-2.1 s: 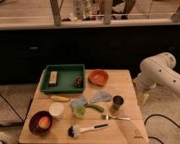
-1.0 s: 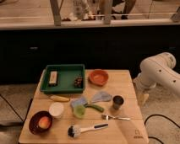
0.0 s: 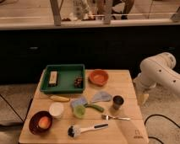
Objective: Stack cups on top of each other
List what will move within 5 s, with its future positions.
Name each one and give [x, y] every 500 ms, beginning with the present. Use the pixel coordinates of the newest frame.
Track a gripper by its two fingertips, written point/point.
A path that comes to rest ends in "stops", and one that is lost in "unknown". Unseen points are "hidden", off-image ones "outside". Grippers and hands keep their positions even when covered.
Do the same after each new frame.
robot's right gripper: [141, 104]/[135, 84] [141, 104]/[135, 84] [141, 104]/[135, 84] [141, 104]/[135, 84] [141, 104]/[135, 84] [141, 104]/[135, 84] [141, 104]/[135, 84] [141, 104]/[135, 84] [141, 104]/[135, 84] [140, 107]/[132, 87] [141, 110]/[130, 90]

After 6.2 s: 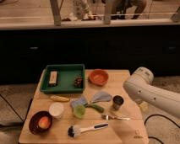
robot's right gripper: [145, 111]/[129, 94] [145, 109]/[128, 94] [145, 107]/[127, 94] [145, 106]/[126, 94] [144, 105]/[124, 96] [144, 105]/[123, 97] [144, 104]/[122, 97] [143, 104]/[122, 98] [143, 102]/[122, 98] [143, 102]/[121, 98] [139, 101]/[118, 98]

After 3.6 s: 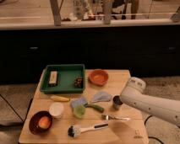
metal cup: [118, 102] [118, 102] [118, 102] [118, 102] [118, 102] [118, 102] [117, 102] [117, 101] [116, 101] [116, 100] [115, 99]
robot's right gripper: [143, 103]/[122, 98] [143, 102]/[122, 98] [142, 101]/[120, 98] [138, 100]/[117, 97] [133, 100]/[112, 99] [130, 101]/[110, 100] [128, 102]/[108, 101] [127, 103]/[108, 102] [128, 103]/[108, 102] [125, 104]/[111, 103] [119, 104]/[116, 104]

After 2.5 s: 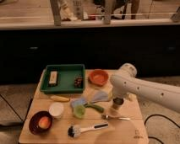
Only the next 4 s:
metal cup: [118, 102] [117, 102] [117, 101] [116, 101] [116, 100] [115, 99] [114, 99] [114, 98] [113, 98]
robot's right gripper: [130, 101]/[110, 100] [128, 102]/[108, 101] [127, 103]/[108, 102] [128, 103]/[108, 102] [125, 104]/[111, 103] [119, 104]/[116, 104] [118, 104]/[117, 104] [117, 99]/[116, 99] [110, 98]/[109, 98]

